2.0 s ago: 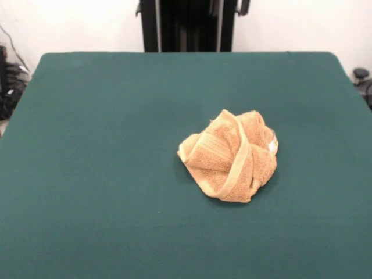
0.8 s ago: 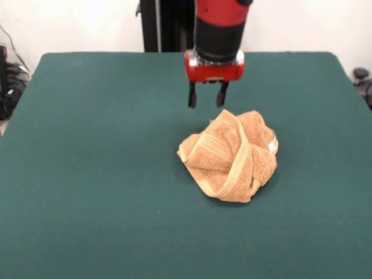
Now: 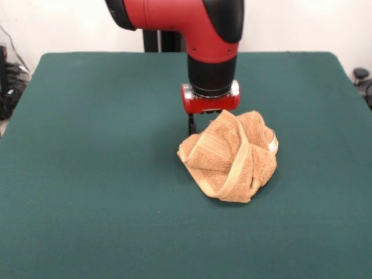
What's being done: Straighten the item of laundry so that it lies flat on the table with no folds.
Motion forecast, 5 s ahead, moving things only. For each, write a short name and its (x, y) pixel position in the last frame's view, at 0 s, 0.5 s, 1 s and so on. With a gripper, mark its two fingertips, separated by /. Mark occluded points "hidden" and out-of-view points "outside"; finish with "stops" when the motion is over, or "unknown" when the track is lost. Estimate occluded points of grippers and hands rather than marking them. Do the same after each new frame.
orange towel: (229, 156) (229, 156) (230, 158) (246, 191) (291, 221) stops
gripper: (215, 135)/(195, 136) (215, 136)/(195, 138) (219, 140)/(198, 141) (235, 161)/(211, 163) (268, 177)/(240, 179) (284, 170)/(253, 173) (265, 161)/(234, 164) (264, 164)/(233, 166) (283, 172)/(251, 177) (283, 186)/(251, 191) (287, 188)/(256, 194)

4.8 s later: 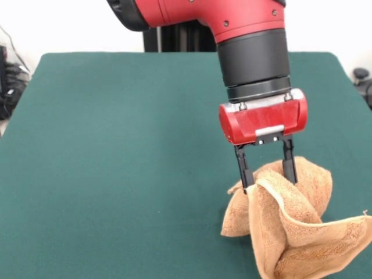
orange towel: (293, 222) (295, 221) (296, 218) (269, 174) (227, 113) (211, 93) (213, 96) (218, 97) (222, 95) (229, 94) (234, 93)
gripper: (284, 188)/(252, 194) (282, 194)/(277, 195) (279, 193)/(278, 193) (271, 147)/(271, 147) (223, 68)/(223, 68) (211, 63)/(210, 63) (224, 78)/(224, 78) (246, 78)/(227, 84) (237, 66)/(216, 71) (226, 66)/(202, 70) (232, 82)/(206, 86)

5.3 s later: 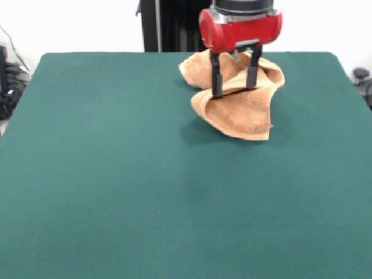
orange towel: (234, 93) (234, 93) (234, 93) (236, 92) (234, 85) (233, 82) (237, 92) (249, 107) (271, 127) (279, 143) (281, 156)
gripper: (246, 89)/(221, 93) (260, 90)/(237, 95) (260, 90)/(239, 96) (262, 98)/(243, 105) (260, 85)/(242, 92) (247, 72)/(235, 77) (245, 98)/(244, 98) (255, 118)/(254, 118) (270, 129)/(269, 129) (283, 149)/(276, 151) (292, 154)/(273, 161)

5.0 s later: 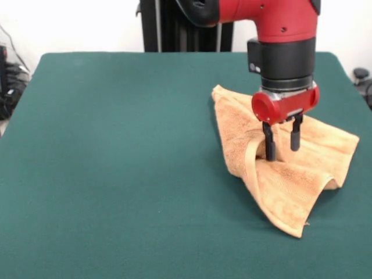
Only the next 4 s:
orange towel: (281, 156) (281, 156) (280, 157) (273, 158) (262, 155) (247, 153) (241, 166) (236, 167) (236, 167)
gripper: (292, 154)/(273, 160) (290, 151)/(270, 158) (265, 140)/(245, 145) (232, 146)/(213, 150) (203, 158)/(185, 163) (165, 134)/(147, 137) (145, 124)/(125, 124) (152, 131)/(129, 131) (179, 131)/(154, 133)

